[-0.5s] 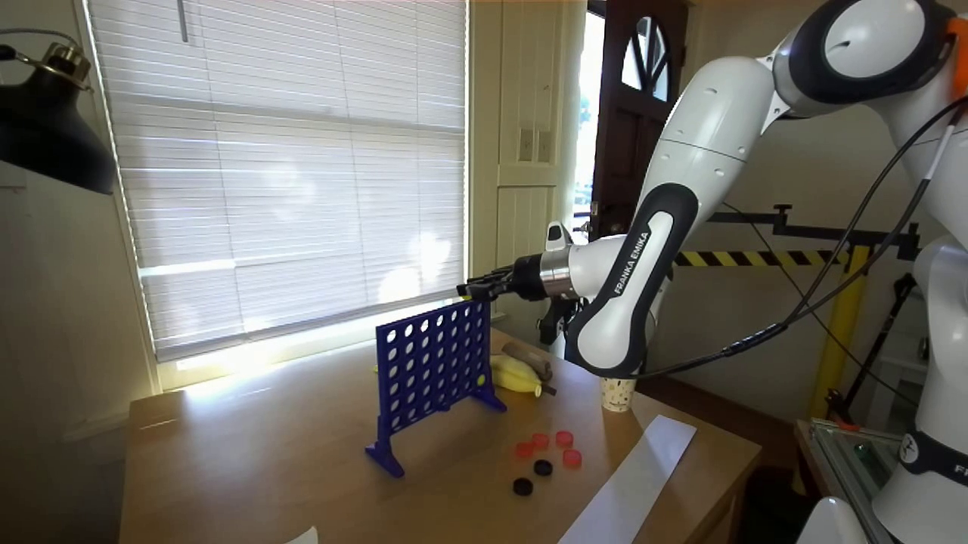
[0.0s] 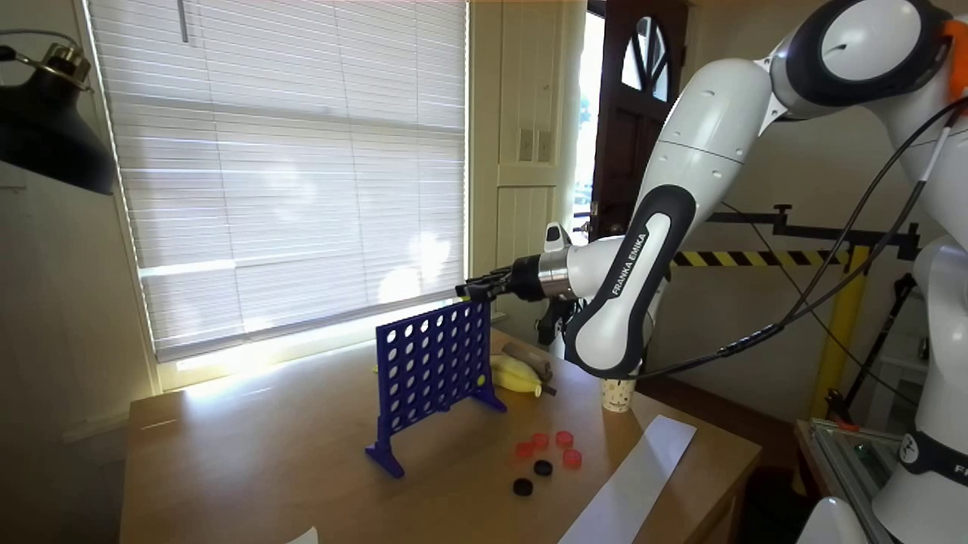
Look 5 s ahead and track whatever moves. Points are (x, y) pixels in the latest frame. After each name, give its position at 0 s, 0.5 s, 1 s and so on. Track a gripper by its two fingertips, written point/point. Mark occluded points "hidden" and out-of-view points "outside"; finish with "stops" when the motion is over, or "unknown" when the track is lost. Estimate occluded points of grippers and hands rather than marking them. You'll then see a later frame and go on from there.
yellow game disc: (464, 296) (464, 297) (464, 297) (464, 298) (464, 299) (463, 300) (465, 337) (468, 382) (469, 391) stops
gripper: (466, 285)/(457, 291) (465, 287)/(457, 293) (466, 287)/(458, 293) (467, 288)/(458, 293) (467, 290)/(457, 295) (466, 290)/(457, 295) (475, 289)/(454, 301) (478, 286)/(454, 301) (475, 266)/(450, 280) (481, 273)/(457, 286) (495, 296)/(474, 309)

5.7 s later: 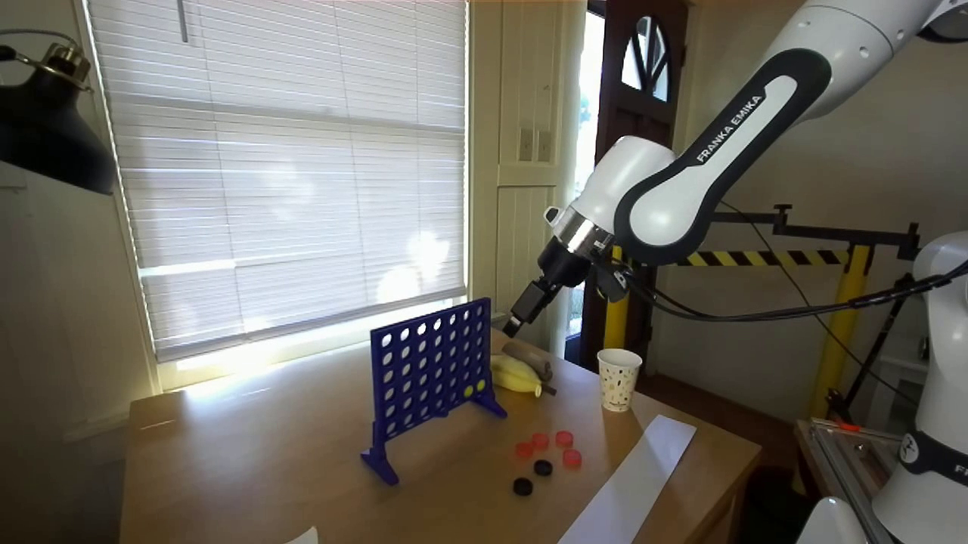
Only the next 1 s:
gripper: (525, 320)/(507, 333) (539, 328)/(523, 340) (553, 327)/(536, 339)

